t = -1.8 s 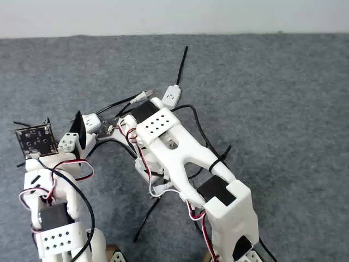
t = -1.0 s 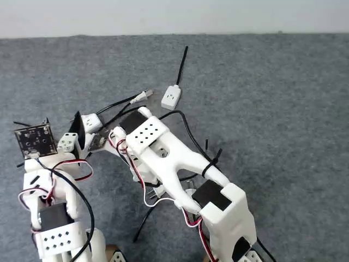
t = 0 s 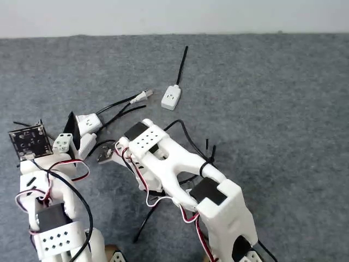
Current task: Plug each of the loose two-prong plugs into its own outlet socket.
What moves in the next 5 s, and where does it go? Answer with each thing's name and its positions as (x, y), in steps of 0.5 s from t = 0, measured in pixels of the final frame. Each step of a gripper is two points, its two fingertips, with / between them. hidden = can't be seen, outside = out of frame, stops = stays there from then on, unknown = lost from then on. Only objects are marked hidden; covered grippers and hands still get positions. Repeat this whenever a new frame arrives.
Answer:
left gripper: (41, 120)/(72, 112) (43, 119)/(74, 111) (43, 119)/(74, 111) (43, 119)/(74, 111) (43, 119)/(74, 111) (43, 119)/(74, 111) (43, 119)/(74, 111) (43, 119)/(74, 111) (59, 113)/(92, 114) (75, 107)/(109, 116) (92, 110)/(127, 122)
right gripper: (174, 191)/(181, 185) (177, 196)/(183, 189) (178, 195)/(184, 187) (179, 197)/(185, 189) (178, 196)/(184, 188) (177, 195)/(183, 187) (175, 192)/(181, 185) (172, 189)/(179, 181) (161, 169)/(168, 162) (150, 150)/(157, 143) (143, 136)/(150, 130)

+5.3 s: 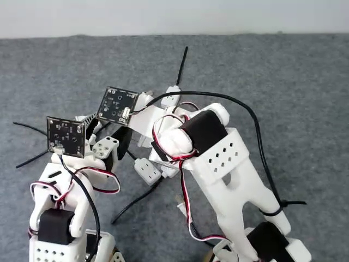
left gripper: (97, 112)/(132, 124) (100, 115)/(133, 124) (107, 120)/(136, 129) (103, 119)/(132, 127) (98, 117)/(125, 124) (67, 117)/(98, 115) (50, 116)/(82, 110) (50, 115)/(83, 112) (51, 115)/(83, 112) (43, 115)/(75, 111) (37, 115)/(69, 111)
right gripper: (143, 135)/(150, 128) (143, 133)/(150, 126) (142, 137)/(149, 130) (142, 141)/(149, 134) (143, 146)/(149, 139) (151, 154)/(154, 146) (158, 160)/(155, 153) (158, 162)/(154, 156) (157, 164)/(153, 158) (154, 169)/(149, 162) (152, 173)/(147, 166)

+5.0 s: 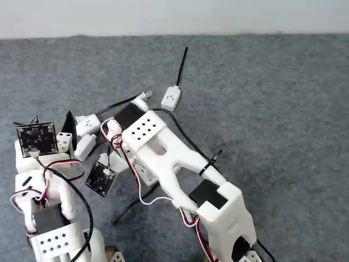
white outlet socket with black cord: (146, 172) (149, 179) stops
left gripper: (37, 115)/(69, 111) (37, 115)/(69, 111) (37, 115)/(69, 111) (34, 112)/(67, 107) (48, 123)/(81, 122) (71, 145)/(104, 151) (74, 152)/(106, 157) (72, 145)/(105, 151) (57, 94)/(91, 97) (65, 55)/(96, 55) (102, 52)/(133, 57)
right gripper: (152, 173)/(147, 166) (157, 179)/(152, 172) (159, 180)/(153, 171) (154, 166)/(157, 143) (177, 125)/(203, 98) (221, 181)/(249, 156) (228, 188)/(262, 163) (229, 188)/(263, 163) stops

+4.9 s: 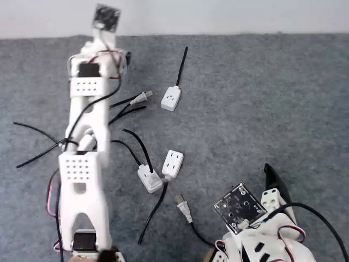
left gripper: (99, 48)/(129, 53) (116, 66)/(147, 74) (124, 74)/(154, 83) (122, 77)/(152, 84) (98, 66)/(130, 72) (78, 38)/(114, 40) (58, 6)/(103, 11) (50, 50)/(100, 59) (67, 122)/(108, 131) (61, 140)/(99, 145) (59, 140)/(97, 146)
right gripper: (232, 187)/(267, 163) (227, 188)/(259, 163) (226, 189)/(258, 163) (226, 189)/(258, 163) (216, 167)/(249, 142) (196, 120)/(225, 96) (195, 107)/(224, 83) (180, 115)/(209, 92) (154, 133)/(180, 111) (145, 141)/(169, 122) (135, 128)/(159, 109)

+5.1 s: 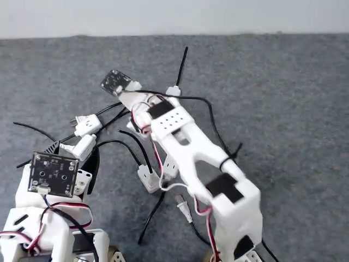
right gripper: (133, 125)/(156, 106) (125, 103)/(148, 85) (123, 91)/(147, 73) (129, 88)/(154, 70) (135, 84)/(161, 68) (152, 72)/(179, 57) (166, 63)/(194, 49) (161, 78)/(188, 65) (152, 106)/(176, 94) (155, 117)/(178, 105) (158, 122)/(181, 110)

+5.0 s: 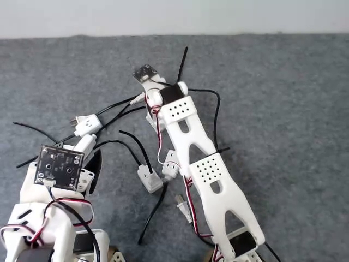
left gripper: (63, 142)/(100, 150) (60, 134)/(97, 142) (58, 130)/(96, 137) (65, 126)/(103, 133) (72, 124)/(110, 132) (76, 126)/(113, 134) (80, 129)/(115, 137) (82, 132)/(116, 140) (84, 134)/(117, 141) stops
right gripper: (158, 122)/(181, 110) (139, 83)/(166, 64) (154, 83)/(190, 59) (206, 123)/(249, 97) (223, 148)/(269, 127) (223, 155)/(267, 134) (225, 154)/(274, 133) (227, 139)/(285, 116) (230, 103)/(290, 79) (240, 59)/(295, 40) (234, 27)/(270, 12)

